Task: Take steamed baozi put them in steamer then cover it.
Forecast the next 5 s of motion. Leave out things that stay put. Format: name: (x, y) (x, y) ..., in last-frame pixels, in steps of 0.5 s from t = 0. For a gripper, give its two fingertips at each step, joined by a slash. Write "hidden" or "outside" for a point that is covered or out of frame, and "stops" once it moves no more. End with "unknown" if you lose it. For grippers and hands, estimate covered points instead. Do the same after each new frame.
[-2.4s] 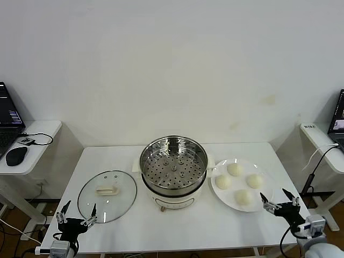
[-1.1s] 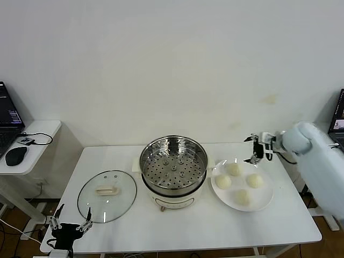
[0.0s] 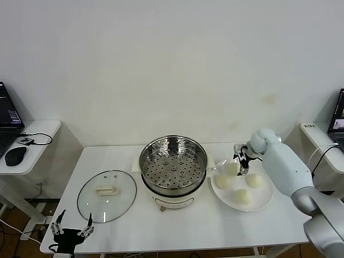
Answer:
white baozi: (235, 169) (235, 169) (234, 168) (236, 158) (211, 128) (189, 134) (171, 140) (170, 148) (170, 152) stops
robot's left gripper: (65, 210)/(90, 212) (66, 210)/(92, 213) (67, 210)/(93, 213) (67, 208)/(93, 211) (64, 203)/(90, 206) (63, 206)/(89, 209) (64, 207)/(89, 210) (66, 208)/(91, 210) (66, 208)/(91, 211) (68, 208)/(93, 211) (69, 208)/(94, 210)
robot's right gripper: (233, 160)/(236, 176) (235, 163)/(238, 177) (237, 164)/(238, 172) (232, 145)/(233, 153) (199, 122)/(201, 131) (172, 126)/(179, 134) (168, 143)/(177, 146) (166, 148)/(175, 151) (166, 152)/(176, 155) (163, 146)/(180, 153) (171, 126)/(186, 141)

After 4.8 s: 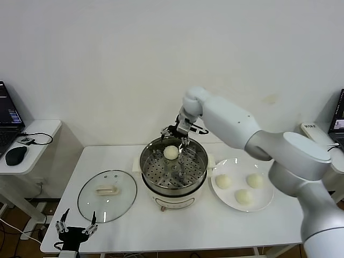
white baozi: (224, 182) (224, 182) (224, 182) (224, 182) (224, 182) (224, 182) (224, 182) (224, 180) (226, 177) (220, 158) (194, 148)
robot's left gripper: (69, 208)/(94, 211) (70, 207)/(95, 210) (72, 207)/(98, 211) (74, 209)/(99, 213) (75, 210)/(100, 214) (75, 211)/(99, 215) (74, 210)/(99, 214) (75, 211)/(99, 214) (75, 210)/(99, 214) (76, 209)/(100, 213) (72, 207)/(97, 210)
robot's right gripper: (164, 136)/(181, 146) (192, 123)/(202, 141) (227, 138)/(232, 158) (235, 160)/(238, 178) (229, 169)/(231, 186) (225, 174)/(227, 191) (224, 174)/(225, 190) (225, 177)/(225, 190) (228, 171)/(228, 183) (220, 147)/(221, 160) (184, 143)/(186, 157)

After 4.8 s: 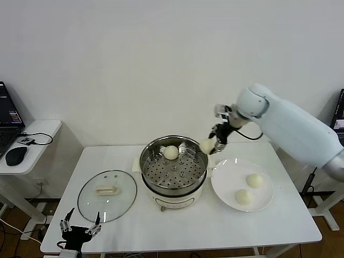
white baozi: (208, 146) (172, 152) (157, 161) (155, 167) (155, 168) stops
white baozi: (243, 197) (243, 197) (243, 197) (243, 197) (243, 197) (243, 197) (243, 197) (243, 197) (243, 197) (243, 197) (247, 191)
robot's right gripper: (199, 140)/(201, 154) (169, 150)/(172, 163) (158, 158)/(160, 171) (155, 161)/(158, 176) (163, 149)/(166, 167) (211, 142)/(216, 162) (245, 164)/(250, 184) (248, 183)/(253, 202) (243, 189)/(247, 207) (243, 191)/(246, 207) (246, 186)/(248, 198)

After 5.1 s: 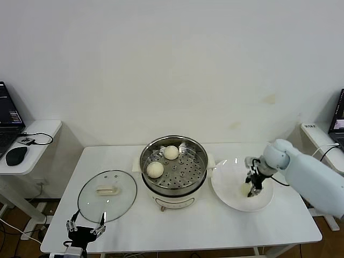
white baozi: (248, 189) (226, 151) (205, 157) (185, 163) (172, 171) (172, 178) stops
robot's left gripper: (79, 209)/(103, 212) (74, 205)/(98, 208) (70, 204)/(95, 206) (68, 202)/(93, 204) (70, 202)/(95, 204) (71, 202)/(96, 204) (71, 202)/(96, 204) (73, 202)/(98, 204) (77, 203)/(101, 206) (76, 204)/(100, 208) (78, 207)/(101, 210)
robot's right gripper: (245, 181)/(247, 193) (217, 142)/(220, 153) (180, 143)/(189, 153) (165, 165)/(177, 171) (167, 173)/(180, 176) (165, 182)/(179, 184) (160, 176)/(181, 180) (173, 141)/(190, 155) (216, 131)/(222, 151) (237, 151)/(242, 169) (248, 167)/(253, 184)

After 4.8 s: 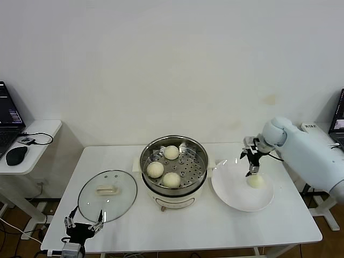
white baozi: (255, 181) (255, 181) (255, 181) (256, 180) (257, 178) (240, 163) (219, 144) (194, 143) (190, 156) (189, 163) (189, 164)
robot's right gripper: (243, 162)/(248, 179) (252, 172)/(258, 188) (254, 173)/(259, 190) (255, 174)/(260, 190) (255, 174)/(258, 186) (247, 154)/(249, 166) (218, 132)/(221, 144) (193, 140)/(197, 153) (190, 153)/(194, 165) (189, 158)/(193, 171) (190, 149)/(194, 166)

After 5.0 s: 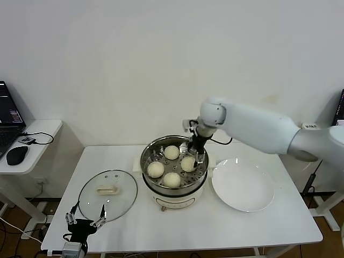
robot's left gripper: (79, 201)/(103, 204) (80, 198)/(105, 201) (78, 192)/(103, 196) (80, 182)/(103, 190) (97, 178)/(107, 192) (99, 182)/(101, 195) (100, 178)/(102, 191) (101, 172)/(103, 185) (98, 172)/(102, 184) (100, 176)/(102, 181) (97, 178)/(98, 180)
robot's right gripper: (190, 149)/(194, 166) (196, 106)/(191, 126) (229, 100)/(213, 113) (263, 145)/(243, 148) (283, 175)/(262, 174) (292, 185)/(270, 183) (297, 192)/(274, 189) (299, 196)/(277, 193) (298, 198)/(276, 194) stops

